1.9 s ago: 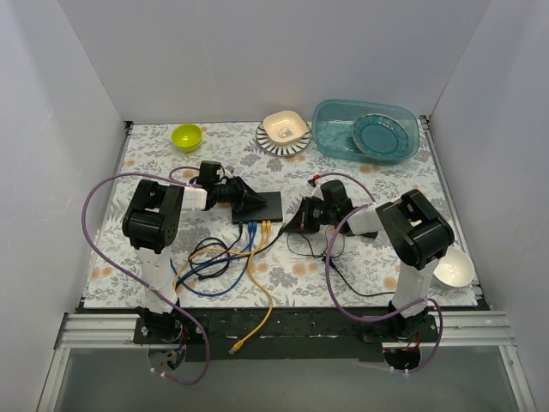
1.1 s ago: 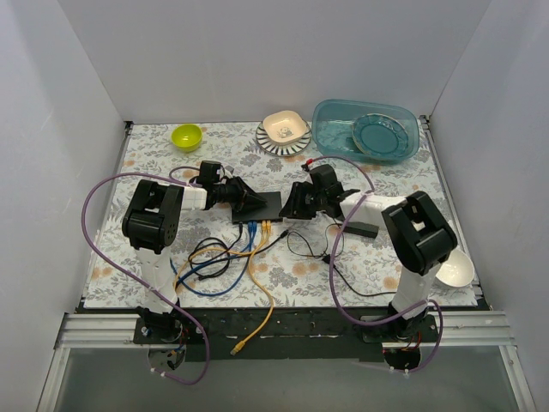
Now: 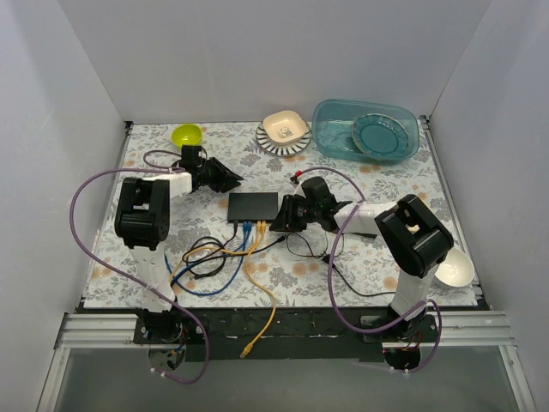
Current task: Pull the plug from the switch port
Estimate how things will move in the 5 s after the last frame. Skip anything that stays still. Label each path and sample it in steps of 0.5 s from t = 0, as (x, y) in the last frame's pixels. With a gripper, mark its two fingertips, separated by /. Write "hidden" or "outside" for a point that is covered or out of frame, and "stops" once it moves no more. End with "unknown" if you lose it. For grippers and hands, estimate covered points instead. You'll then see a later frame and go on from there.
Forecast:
black network switch: (253, 207) (249, 210) (241, 213) stops
black ethernet cable: (232, 257) (235, 259) (240, 264) stops
yellow ethernet cable: (258, 290) (271, 286) (295, 278) stops
yellow ethernet cable: (217, 251) (222, 255) (231, 262) stops
blue ethernet cable: (214, 257) (217, 259) (223, 264) stops
blue ethernet cable: (213, 270) (228, 275) (257, 284) stops
coiled black ethernet cable: (210, 255) (218, 259) (234, 265) stops
robot's left gripper: (241, 184)/(243, 180) (239, 192)/(241, 188) (228, 205)/(231, 200) (258, 206)/(261, 201) (256, 209)/(258, 205) (250, 208)/(253, 204) stops
robot's right gripper: (270, 228)/(274, 229) (268, 223)/(271, 224) (267, 212)/(271, 213) (265, 213)/(270, 215) (262, 217)/(266, 219) stops

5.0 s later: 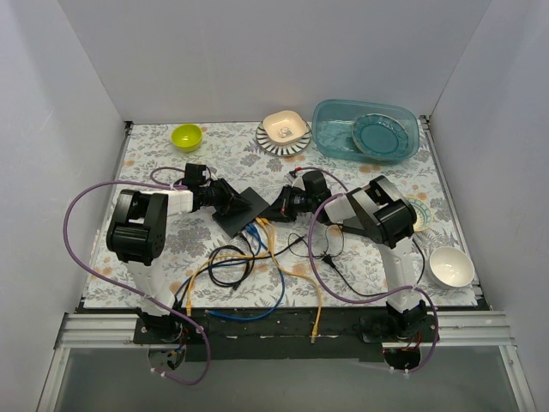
black ethernet cable: (240, 264) (240, 264) (240, 264) (240, 264) (240, 264) (240, 264) (240, 264) (245, 276) stops
yellow ethernet cable: (295, 278) (304, 283) (310, 287) (312, 288) (312, 288) (312, 288) (313, 289) (316, 297) stops
yellow ethernet cable: (231, 262) (231, 262) (231, 262) (231, 262) (231, 262) (231, 262) (232, 266) (245, 267) stops
robot's right gripper: (262, 217)/(262, 217) (268, 226)/(268, 226) (278, 211)/(285, 214) (260, 216)/(265, 218) (255, 219)/(259, 221) (258, 220)/(259, 220) (263, 227)/(263, 227) (289, 228)/(289, 228) (259, 207)/(265, 209) (254, 227)/(259, 229) (249, 223)/(253, 224)

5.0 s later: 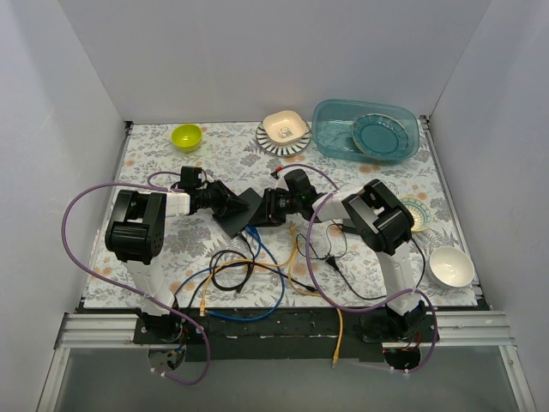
blue ethernet cable: (223, 264) (223, 264) (223, 264) (223, 264) (225, 269) (239, 266) stops
robot's right gripper: (249, 223)/(253, 224) (251, 223)/(252, 224) (251, 225)/(252, 226) (252, 226)/(252, 226) (259, 236)/(259, 236) (291, 224)/(294, 226) (256, 221)/(262, 222) (249, 232)/(255, 233) (246, 229)/(250, 230) stops

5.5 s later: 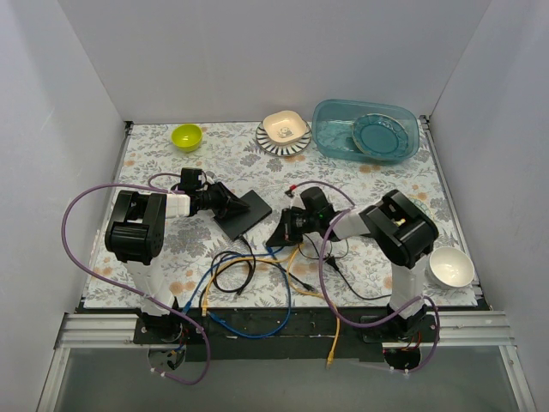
yellow ethernet cable: (251, 266) (254, 267) (256, 268) (256, 268) (256, 268) (256, 268) (256, 268) (256, 268) (257, 269) (260, 273) (261, 274)
blue ethernet cable: (261, 300) (266, 293) (269, 288) stops
coiled black ethernet cable: (233, 270) (233, 270) (233, 270) (233, 270) (233, 270) (233, 270) (233, 270) (233, 270) (235, 271) (239, 275) (249, 268)
robot's left gripper: (247, 210)/(248, 206) (246, 210)/(248, 206) (246, 210)/(248, 206) (237, 208)/(239, 205) (236, 208)/(238, 204) (236, 208)/(238, 205) (236, 208)/(238, 205) (236, 208)/(238, 205) (237, 209)/(239, 205) (238, 209)/(240, 205) (233, 208)/(238, 199)
robot's right gripper: (268, 243)/(268, 243) (280, 218)/(286, 220) (247, 242)/(252, 243) (239, 238)/(244, 239) (242, 231)/(246, 233) (241, 232)/(246, 234) (241, 236)/(245, 238) (240, 236)/(242, 237) (241, 238)/(241, 238) (252, 248)/(252, 248) (278, 226)/(286, 226)

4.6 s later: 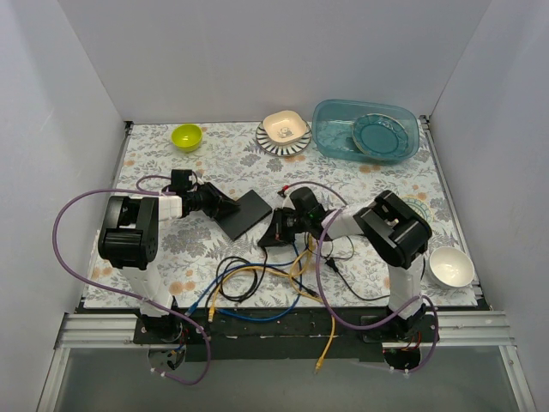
black ethernet cable: (257, 280) (257, 280) (257, 280) (257, 279) (260, 276) (281, 266) (312, 249) (321, 242) stops
yellow ethernet cable: (313, 303) (313, 303) (313, 303) (313, 303) (312, 303) (321, 301) (343, 293) (349, 289) stops
yellow ethernet cable: (261, 274) (261, 274) (261, 274) (261, 273) (270, 270) (294, 265) (320, 255) (326, 255) stops
blue ethernet cable: (244, 269) (244, 269) (244, 269) (244, 268) (250, 264) (272, 254) (301, 243) stops
blue ethernet cable: (269, 288) (269, 288) (269, 288) (269, 288) (271, 288) (288, 284) (320, 276) (328, 273) stops
coiled black ethernet cable: (240, 276) (252, 264) (252, 264) (252, 264) (265, 257) (300, 240) (328, 223) stops
black power adapter with cord: (359, 226) (359, 226) (359, 226) (359, 226) (359, 226) (363, 225) (373, 222) stops
robot's left gripper: (237, 208)/(239, 205) (231, 206)/(238, 195) (227, 216)/(236, 207) (197, 250)/(203, 238) (196, 252)/(201, 239) (201, 256)/(207, 243) (209, 259)/(215, 247) (206, 256)/(213, 244) (210, 249)/(214, 239) (219, 245)/(222, 238) (221, 225)/(225, 219)
robot's right gripper: (260, 243)/(260, 243) (274, 212)/(283, 211) (273, 232)/(279, 228) (227, 262)/(230, 257) (217, 275)/(219, 272) (284, 254)/(286, 253) (337, 246)/(341, 247) (294, 195)/(303, 195) (283, 201)/(288, 201) (269, 201)/(269, 201) (276, 217)/(276, 217)

